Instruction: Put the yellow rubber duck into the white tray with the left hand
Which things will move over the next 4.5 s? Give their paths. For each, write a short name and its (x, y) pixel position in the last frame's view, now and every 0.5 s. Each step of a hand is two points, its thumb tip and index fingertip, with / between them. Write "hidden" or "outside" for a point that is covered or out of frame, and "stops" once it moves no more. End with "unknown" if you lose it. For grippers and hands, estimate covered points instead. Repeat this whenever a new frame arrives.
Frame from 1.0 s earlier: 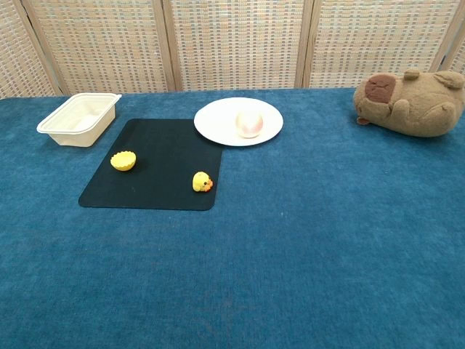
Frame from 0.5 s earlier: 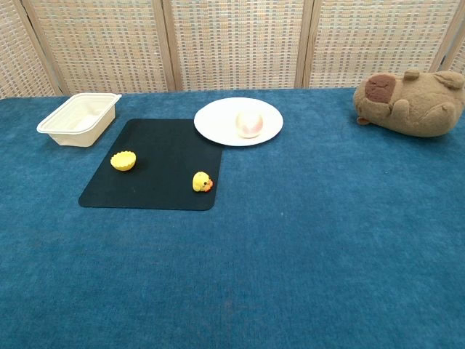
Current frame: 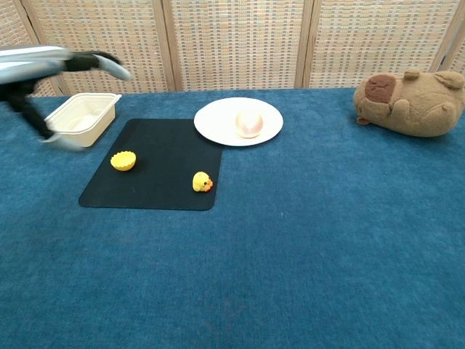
yellow rubber duck: (202, 182) (202, 182) (202, 182) (203, 180) (187, 165) (130, 129) (120, 144) (123, 154) (122, 158) (122, 159)
silver and black robot hand: (82, 149)/(130, 77) (172, 158)/(196, 136) (189, 183)/(205, 168) (197, 188)/(209, 176) (182, 173)/(193, 161) (127, 136)/(136, 124) (117, 151)/(127, 139) (119, 160)/(136, 134) (95, 135)/(118, 75) (60, 95)/(76, 17)

